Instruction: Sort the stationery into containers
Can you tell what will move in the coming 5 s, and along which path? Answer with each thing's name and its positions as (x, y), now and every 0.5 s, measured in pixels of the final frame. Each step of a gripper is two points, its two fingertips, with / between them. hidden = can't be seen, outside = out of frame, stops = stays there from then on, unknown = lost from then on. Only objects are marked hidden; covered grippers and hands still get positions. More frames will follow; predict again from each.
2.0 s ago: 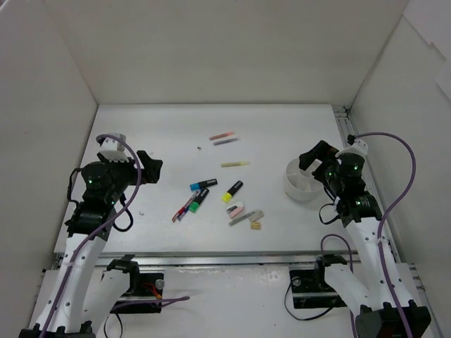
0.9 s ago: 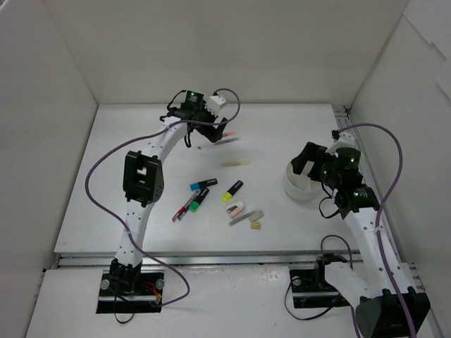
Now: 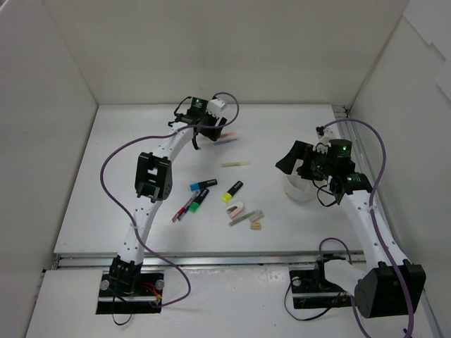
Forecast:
robot's left gripper: (208, 128)/(220, 136) (208, 129)/(220, 136) (210, 133)/(221, 139) (216, 140)/(225, 144) (219, 141)/(226, 144) (211, 126)/(223, 132) (206, 107)/(224, 116) (207, 114)/(223, 121) (212, 117)/(219, 120) (214, 126)/(221, 128) (214, 137)/(221, 139)
robot's right gripper: (277, 164)/(296, 169) (280, 162)/(299, 165) (282, 161)/(301, 164) stops

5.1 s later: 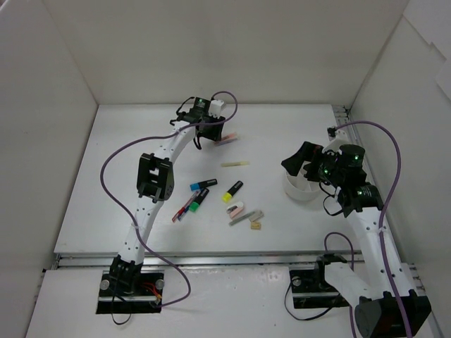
slim orange highlighter: (225, 139) (225, 139) (225, 138) (222, 137) (219, 133) (214, 128) (226, 128) (235, 141) (244, 154) hidden hidden
robot's left gripper: (214, 137)/(221, 139) (214, 138)/(221, 141) (215, 140)/(221, 142) (216, 142)/(218, 143) (216, 144)/(216, 145) (213, 135)/(214, 135) (225, 146)/(226, 147) (239, 159)/(239, 159) (241, 163)/(241, 163) (223, 146)/(238, 158) (216, 131)/(229, 143)
robot's right gripper: (283, 162)/(302, 166) (283, 162)/(302, 166) (283, 162)/(302, 166) (285, 162)/(305, 165) (286, 165)/(306, 167) (285, 164)/(304, 168) (257, 145)/(273, 149) (242, 145)/(258, 151) (246, 146)/(247, 146) (285, 139)/(286, 139) (300, 147)/(301, 148)

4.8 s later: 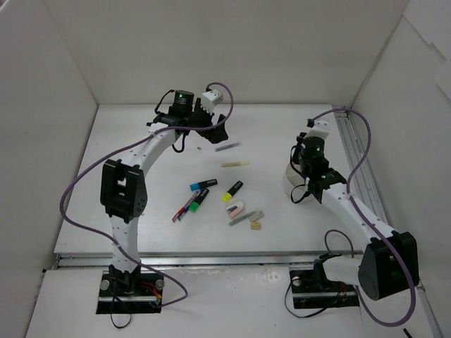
slim purple highlighter: (228, 146) (228, 146) (228, 146) (228, 146) (228, 146) (226, 144) (226, 144) (230, 122) (244, 142) (249, 142) (267, 145)
robot's left gripper: (215, 127)/(229, 138) (217, 130)/(230, 142) (218, 138)/(231, 151) (220, 140)/(230, 149) (221, 145)/(228, 151) (223, 148)/(224, 149) (222, 149)/(222, 150) (225, 129)/(225, 129) (238, 149)/(239, 150) (244, 149)/(244, 150) (239, 144)/(252, 161)
robot's right gripper: (298, 147)/(299, 147) (299, 149)/(301, 149) (290, 151)/(305, 153) (293, 139)/(318, 144) (301, 143)/(327, 148) (306, 146)/(332, 151) (304, 149)/(330, 154) (274, 145)/(295, 151) (255, 136)/(272, 144) (250, 137)/(255, 139) (252, 136)/(253, 136)

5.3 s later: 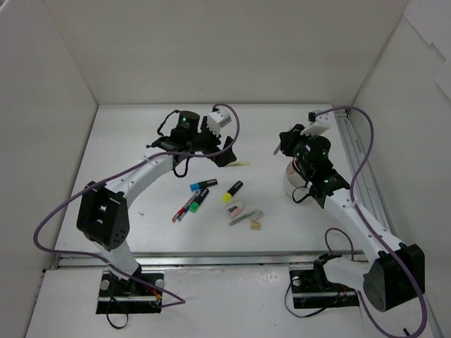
slim purple highlighter: (279, 146) hidden hidden hidden (297, 168) hidden hidden (297, 168) hidden hidden (297, 168)
slim yellow highlighter: (235, 164) (235, 164) (235, 164) (235, 164) (235, 164) (236, 163) (239, 154) (243, 150) (246, 155) (249, 154) hidden
robot's left gripper: (222, 144)/(236, 158) (202, 145)/(219, 155) (205, 148)/(221, 159) (219, 153)/(232, 167) (224, 157)/(234, 167) (233, 167)/(234, 167) (236, 162)/(236, 162) (239, 151)/(239, 152) (242, 166)/(242, 167) (237, 156)/(251, 172) (194, 161)/(215, 171)
robot's right gripper: (281, 134)/(282, 134) (295, 144)/(297, 144) (297, 152)/(298, 152) (288, 151)/(309, 155) (290, 147)/(314, 150) (294, 151)/(319, 154) (291, 156)/(314, 158) (264, 152)/(282, 155) (246, 148)/(257, 152) (257, 141)/(258, 141) (292, 144)/(293, 144)

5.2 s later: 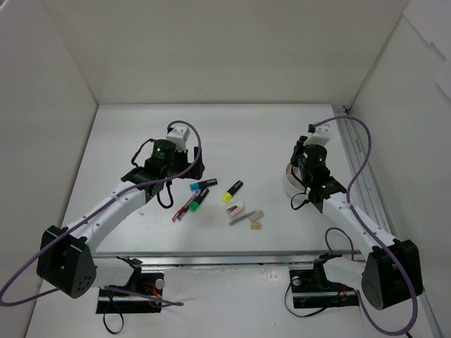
robot's left gripper: (181, 164)/(204, 168) (176, 178)/(199, 176) (181, 182)/(203, 184) (210, 192)/(228, 206) (228, 215)/(242, 232) (231, 217)/(242, 229) (238, 224)/(241, 227) (234, 227)/(234, 227) (231, 208)/(231, 209) (232, 199)/(233, 199) (235, 194)/(236, 195)
robot's right gripper: (296, 147)/(297, 147) (301, 149)/(303, 149) (300, 150)/(301, 150) (292, 149)/(309, 154) (301, 148)/(325, 156) (303, 152)/(327, 159) (303, 154)/(327, 162) (301, 155)/(325, 162) (272, 163)/(292, 165) (243, 170)/(259, 173) (238, 179)/(242, 180)

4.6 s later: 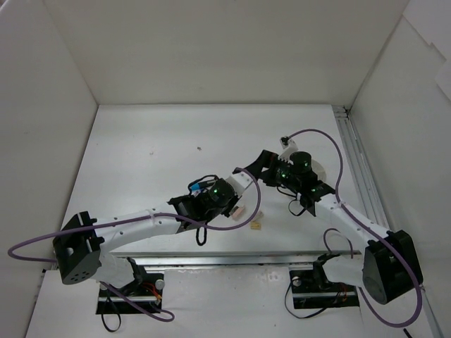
robot's left gripper: (233, 197)/(234, 198) (236, 195)/(236, 195) (220, 184)/(241, 201) (203, 189)/(223, 200) (207, 193)/(225, 204) (209, 192)/(227, 203) (208, 193)/(227, 202) (190, 188)/(212, 190) (161, 222)/(184, 216) (152, 228)/(173, 220) (158, 219)/(179, 217)
robot's right gripper: (241, 172)/(256, 175) (239, 178)/(239, 178) (262, 162)/(263, 162) (302, 152)/(304, 152) (297, 152)/(298, 152) (289, 153)/(304, 158) (290, 154)/(313, 161) (289, 161)/(312, 166) stops

